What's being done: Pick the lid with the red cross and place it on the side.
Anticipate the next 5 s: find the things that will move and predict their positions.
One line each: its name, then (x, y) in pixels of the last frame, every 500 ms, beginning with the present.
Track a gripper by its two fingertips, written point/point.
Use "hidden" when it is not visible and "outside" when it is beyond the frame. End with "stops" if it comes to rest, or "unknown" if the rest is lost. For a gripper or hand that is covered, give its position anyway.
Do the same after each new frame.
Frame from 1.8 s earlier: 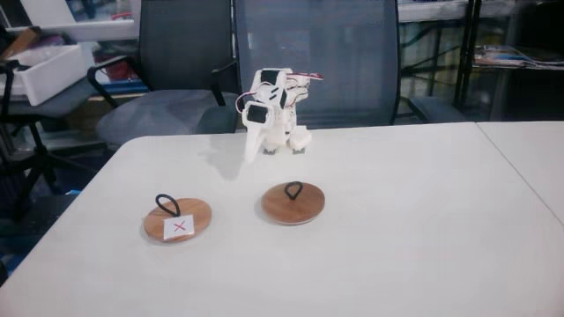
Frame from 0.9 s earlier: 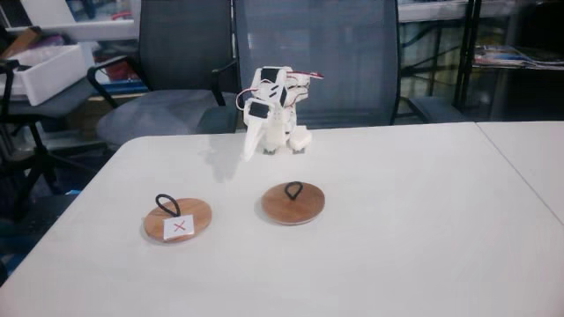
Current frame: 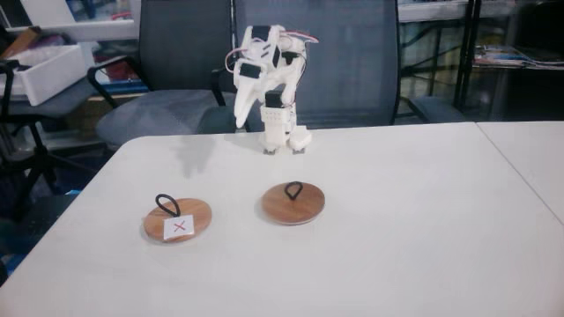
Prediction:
white robot gripper: (238, 127)/(241, 125) (227, 108)/(235, 117) (192, 123)/(208, 127) (163, 139)/(187, 138) (161, 154)/(187, 149) (160, 151)/(185, 148) (158, 152)/(184, 149) (156, 162)/(182, 158) (153, 172)/(180, 166) (156, 185)/(182, 175) (156, 185)/(182, 175)

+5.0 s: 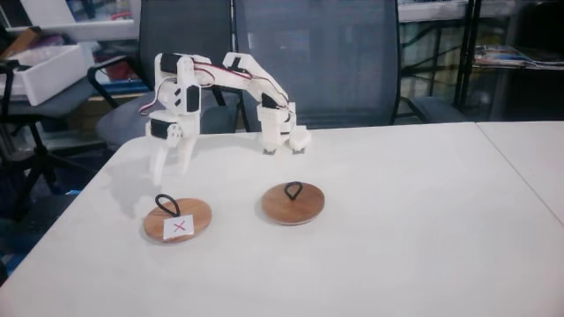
white robot gripper: (156, 185)/(182, 175) (146, 196)/(175, 186) (142, 195)/(172, 186) (138, 193)/(169, 186) (139, 195)/(169, 187) (141, 195)/(167, 185) (147, 215)/(172, 201) (158, 212)/(175, 201) (168, 210)/(179, 202) (173, 212)/(184, 204) (168, 210)/(180, 203)

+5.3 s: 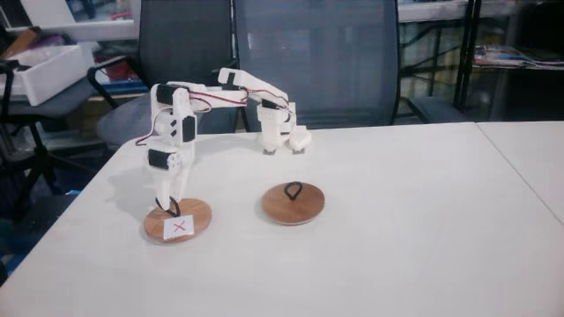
white robot gripper: (166, 210)/(177, 202) (166, 209)/(177, 202) (169, 209)/(177, 202) (169, 209)/(177, 202) (171, 209)/(177, 202) (173, 209)/(179, 202) (177, 211)/(183, 204) (171, 209)/(176, 201) (168, 207)/(174, 200) stops

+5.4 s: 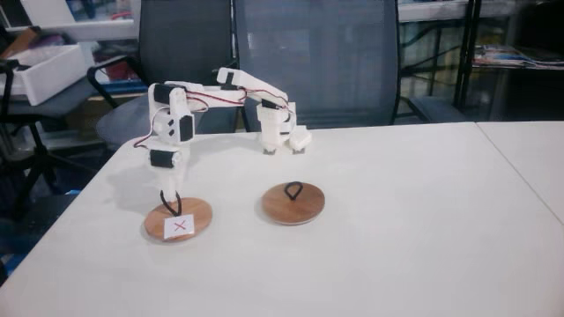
wooden lid with red cross: (178, 218) (176, 207) (174, 192) (178, 161) (262, 163) (347, 148) (377, 144) (378, 159) (378, 175) (385, 182) (403, 176)
white robot gripper: (170, 202)/(174, 198) (169, 191)/(173, 187) (169, 175)/(173, 170) (173, 137)/(176, 134) (256, 144)/(257, 139) (349, 130)/(345, 127) (384, 123)/(379, 123) (385, 136)/(379, 135) (385, 150)/(379, 148) (392, 156)/(386, 153) (410, 150)/(402, 148)

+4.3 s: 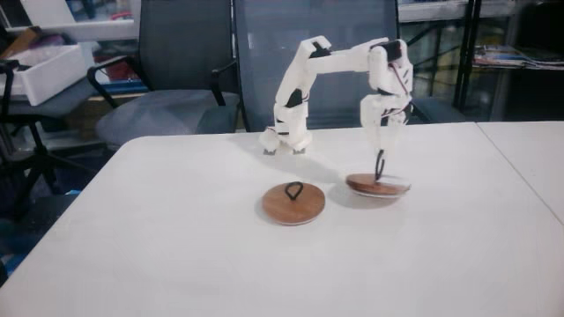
wooden lid with red cross: (378, 184) (396, 178) (413, 173) (419, 170) (435, 167) (436, 174) (433, 180) stops
white robot gripper: (385, 158)/(379, 155) (403, 152)/(396, 150) (420, 147)/(413, 145) (426, 144)/(419, 142) (440, 142)/(433, 141) (443, 151)/(436, 151) (443, 165)/(435, 162) (456, 168)/(435, 166) (471, 167)/(435, 166) (468, 169)/(432, 166) (455, 173)/(420, 169)

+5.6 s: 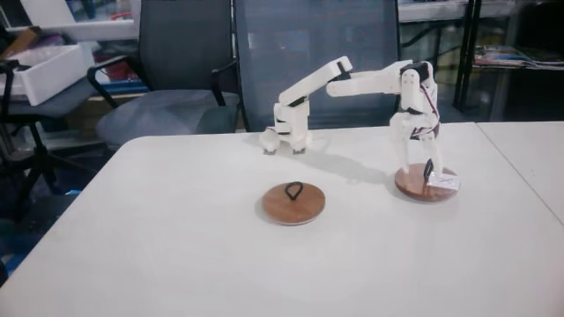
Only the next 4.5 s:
white robot gripper: (439, 177)/(406, 173) (443, 140)/(411, 140) (405, 70)/(378, 83) (311, 64)/(301, 73) (245, 96)/(249, 93) (253, 111)/(256, 108) (260, 126)/(263, 123) (265, 139)/(268, 136) (266, 149)/(269, 146) (267, 159)/(269, 155)

